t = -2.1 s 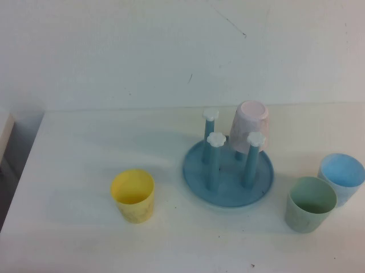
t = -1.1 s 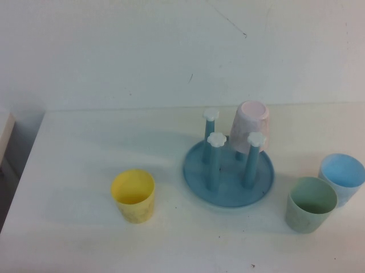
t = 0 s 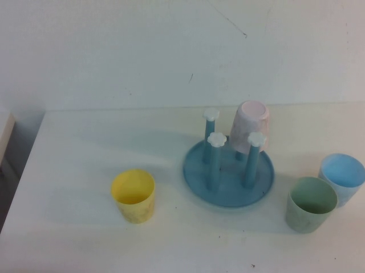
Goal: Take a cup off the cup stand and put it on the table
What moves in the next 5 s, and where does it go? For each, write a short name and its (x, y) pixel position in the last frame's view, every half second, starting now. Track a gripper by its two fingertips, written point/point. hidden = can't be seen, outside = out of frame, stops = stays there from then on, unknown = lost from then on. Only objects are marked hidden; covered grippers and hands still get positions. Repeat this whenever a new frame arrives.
pink cup: (249, 127) (249, 127) (249, 127) (249, 127) (248, 128) (247, 128) (246, 129) (244, 126) (246, 126) (259, 135) (272, 144)
robot's right gripper: outside outside outside outside (319, 131)/(331, 120) (262, 114)/(280, 98) (247, 123)/(264, 108) (243, 128)/(260, 114) (243, 120)/(259, 107) (262, 57)/(284, 40) (282, 91)/(301, 86)

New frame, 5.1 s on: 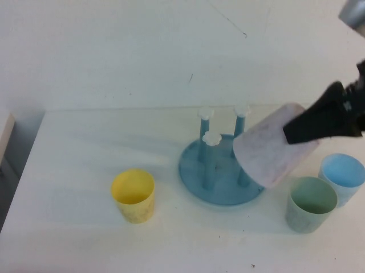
pink cup: (275, 146) (286, 156) (293, 136) (292, 137) (292, 138) (292, 139) (292, 139) (293, 138) (295, 136) stops
robot's left gripper: outside outside outside outside (37, 250)/(37, 250) (156, 194)/(156, 195) (220, 153)/(230, 165) (268, 133)/(282, 148) (287, 138)/(301, 152) (304, 151)/(305, 152) (306, 152)/(307, 153)
robot's right gripper: (288, 130)/(305, 129) (311, 136)/(311, 161) (316, 121)/(310, 155) (315, 122)/(310, 154) (314, 124)/(310, 155) (314, 125)/(310, 156) (314, 125)/(310, 155) (315, 123)/(311, 153) (315, 125)/(311, 153) (316, 124)/(313, 148) (317, 124)/(316, 145)

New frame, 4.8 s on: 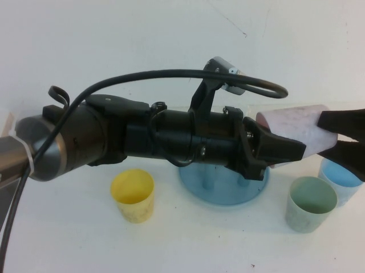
pink cup: (295, 135) (296, 132) (301, 135) (230, 129) (117, 166) (158, 213) (160, 219) (162, 225) stops
robot's left gripper: (306, 152)/(307, 153) (305, 152)/(306, 153) (308, 152)/(309, 153) (234, 149)/(234, 150) (132, 191)/(133, 192) (172, 235)/(172, 236) (166, 248)/(166, 249) (176, 224)/(187, 245) (189, 180)/(192, 184) (145, 208)/(146, 208) (115, 267)/(115, 267)
robot's right gripper: (318, 123)/(315, 146) (318, 123)/(317, 142) (316, 123)/(315, 143) (321, 123)/(322, 139) (319, 129)/(322, 142) (315, 143)/(320, 154) (315, 147)/(320, 156) (313, 153)/(319, 162) (316, 151)/(318, 155) (338, 129)/(338, 128) outside

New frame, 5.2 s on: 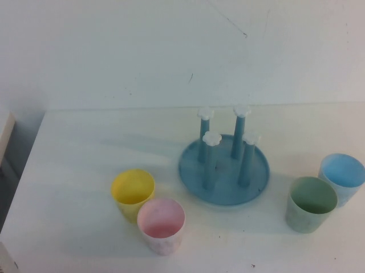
robot's right gripper: outside outside (364, 235)/(364, 234) outside outside outside outside stops

